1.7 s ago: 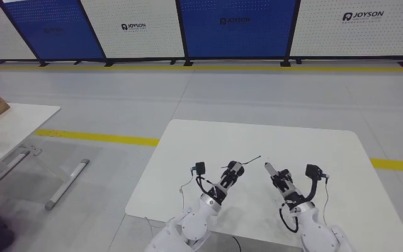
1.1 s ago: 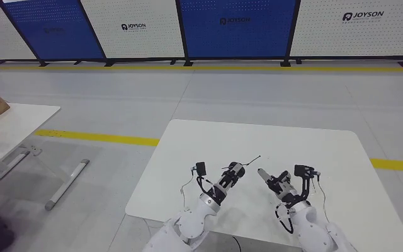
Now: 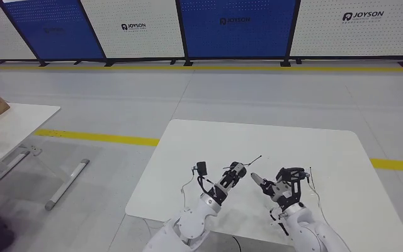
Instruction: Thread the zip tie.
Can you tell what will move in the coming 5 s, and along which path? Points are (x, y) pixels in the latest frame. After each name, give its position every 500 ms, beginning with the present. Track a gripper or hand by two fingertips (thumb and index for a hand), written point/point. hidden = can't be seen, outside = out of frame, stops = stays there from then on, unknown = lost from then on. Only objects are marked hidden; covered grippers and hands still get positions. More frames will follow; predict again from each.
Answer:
black zip tie: (244, 165) (246, 167) (249, 169) (252, 170) (252, 171) (253, 172) stops
robot's left gripper: (242, 162)/(242, 162) (245, 164)/(245, 164) (248, 166)/(248, 166) (250, 169)/(250, 168) (251, 169)/(251, 169) (251, 169)/(251, 169) (250, 169)/(250, 169) (250, 169)/(250, 169) (247, 167)/(247, 167) stops
robot's right gripper: (251, 175)/(279, 171) (249, 172)/(269, 168) (248, 172)/(265, 168) (250, 172)/(263, 169) (254, 171)/(254, 171) (250, 175)/(250, 175) (248, 177)/(248, 177) stops

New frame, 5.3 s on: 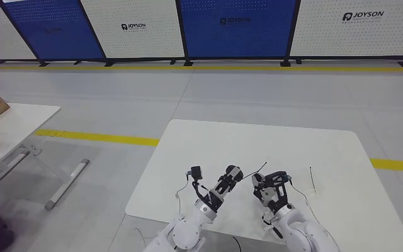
black zip tie: (254, 173) (256, 171) (260, 168) (255, 168) (252, 168) (251, 169) (248, 167) (247, 166) (252, 173) stops
robot's left gripper: (239, 166)/(239, 166) (233, 169)/(236, 162) (227, 172)/(238, 165) (229, 173)/(242, 170) (237, 174)/(247, 172) (242, 170)/(242, 170) (241, 168)/(241, 168) (239, 168)/(239, 168) (245, 174)/(245, 174) (247, 177)/(247, 177) (235, 169)/(242, 169)
robot's right gripper: (251, 176)/(251, 176) (253, 173)/(253, 173) (257, 171)/(257, 171) (253, 170)/(254, 170) (250, 170)/(250, 170) (248, 171)/(248, 171) (245, 174)/(259, 171) (254, 175)/(277, 172) (256, 171)/(266, 169) (261, 169)/(261, 169) (260, 169)/(260, 169)

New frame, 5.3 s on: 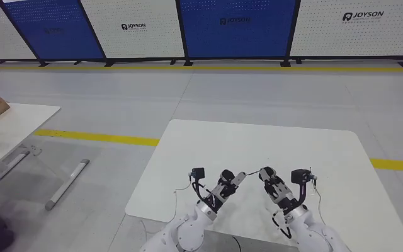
black zip tie: (252, 173) (250, 172) (248, 171) (245, 170) (243, 170) (242, 171) (240, 169) (241, 168) (238, 165) (240, 166) (243, 168)
robot's left gripper: (230, 172)/(244, 173) (231, 171)/(247, 174) (232, 170)/(252, 174) (236, 170)/(256, 176) (244, 167)/(249, 168) (246, 168)/(246, 169) (243, 165)/(243, 165) (243, 164)/(244, 164) (239, 161)/(239, 161) (243, 163)/(243, 163) (247, 166)/(247, 166)
robot's right gripper: (260, 169)/(260, 169) (263, 167)/(263, 167) (260, 166)/(260, 166) (256, 166)/(256, 166) (253, 167)/(254, 167) (254, 167)/(254, 167) (260, 167)/(271, 168) (259, 171)/(280, 176) (253, 177)/(281, 175) (248, 180)/(280, 170) (245, 180)/(276, 169)

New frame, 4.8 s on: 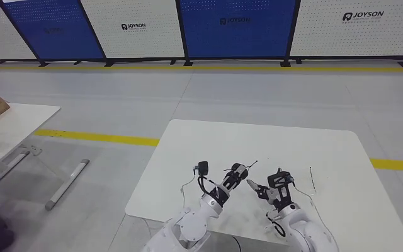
black zip tie: (242, 168) (245, 169) (245, 170) (246, 171) (246, 172) (247, 174) (248, 176) (252, 175) (255, 173) (259, 170) (253, 170)
robot's left gripper: (244, 164)/(244, 164) (247, 166)/(247, 166) (247, 166)/(247, 166) (248, 169)/(249, 169) (249, 169)/(249, 169) (251, 168)/(251, 168) (250, 167)/(250, 166) (244, 164)/(244, 164) (230, 159)/(230, 159) (225, 167)/(242, 164) (236, 172)/(257, 178)
robot's right gripper: (246, 181)/(277, 170) (244, 179)/(270, 168) (244, 177)/(262, 168) (247, 175)/(257, 170) (250, 173)/(250, 173) (248, 176)/(249, 176) (248, 179)/(248, 178) (248, 179)/(248, 179) (253, 174)/(253, 174) (256, 171)/(256, 171) (250, 171)/(250, 171)

